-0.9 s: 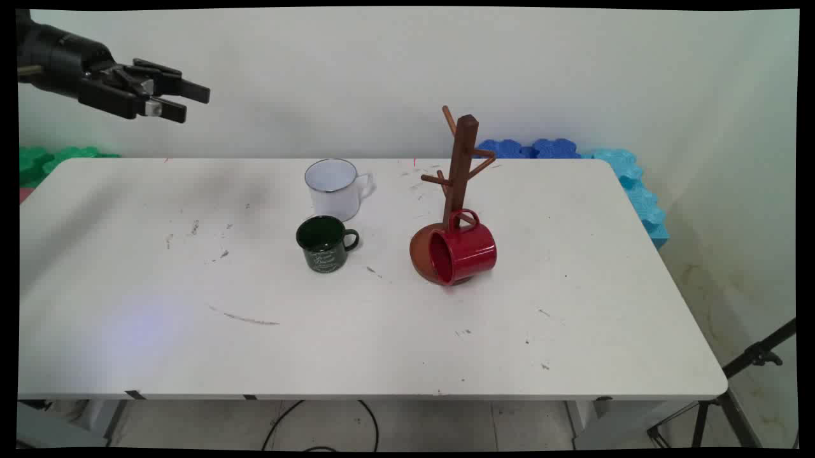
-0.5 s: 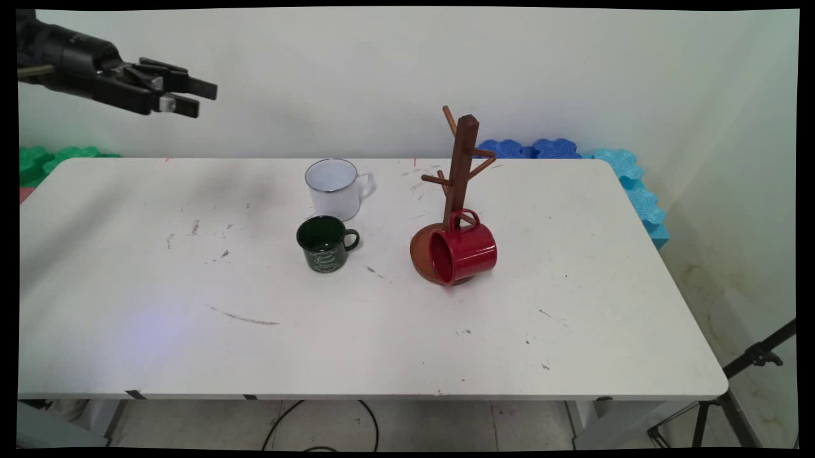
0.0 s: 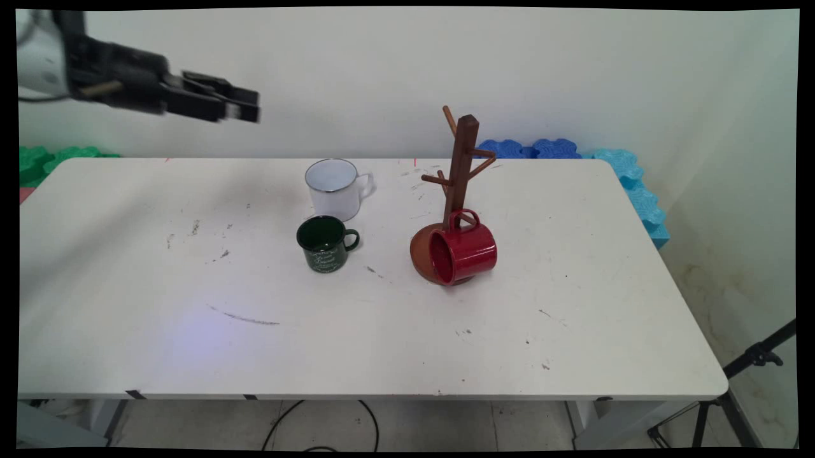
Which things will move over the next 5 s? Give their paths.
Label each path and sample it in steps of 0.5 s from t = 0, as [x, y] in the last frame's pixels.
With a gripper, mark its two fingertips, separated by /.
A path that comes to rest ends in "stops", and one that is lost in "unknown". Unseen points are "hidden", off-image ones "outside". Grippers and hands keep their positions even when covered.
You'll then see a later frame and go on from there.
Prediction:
red mug: [463, 249] [463, 249] [463, 249] [463, 249] [463, 249] [463, 249] [463, 249] [471, 243] [472, 240] [477, 245] [483, 251]
black robot gripper: [259, 114]/[259, 99] [328, 153]/[317, 132] [383, 193]/[364, 167] [417, 236]/[393, 208] [447, 271]/[420, 242] [470, 278]/[441, 254] [486, 276]/[457, 253] [491, 269]/[477, 259] [493, 265]/[488, 261] [497, 269]/[492, 265] [503, 275]/[498, 271]

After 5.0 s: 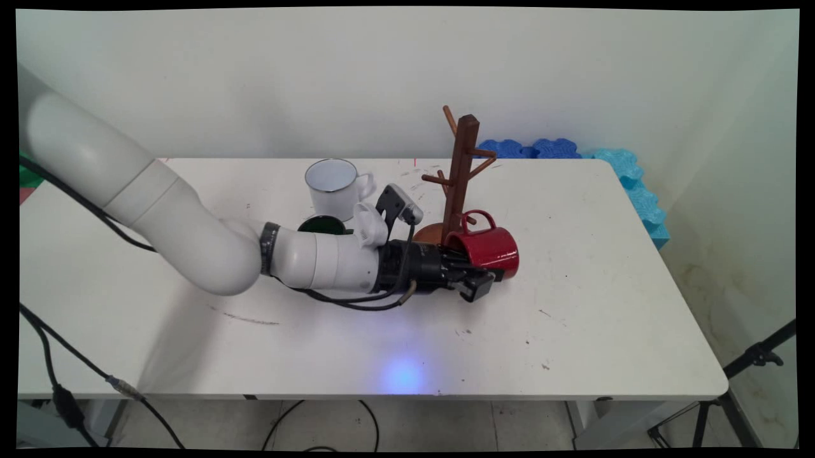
red mug: [483, 251] [483, 255] [469, 257] [443, 256] [416, 254] [383, 246] [346, 240] [325, 249] [319, 267] [330, 282] [340, 289]
black robot gripper: [503, 275]/[498, 271] [501, 281]/[497, 276] [484, 284]/[481, 279] [454, 285]/[453, 280] [423, 285]/[422, 280] [385, 279]/[385, 274] [344, 271]/[345, 266] [320, 278]/[321, 273] [316, 297]/[318, 290] [324, 308]/[325, 302] [333, 315]/[334, 308]

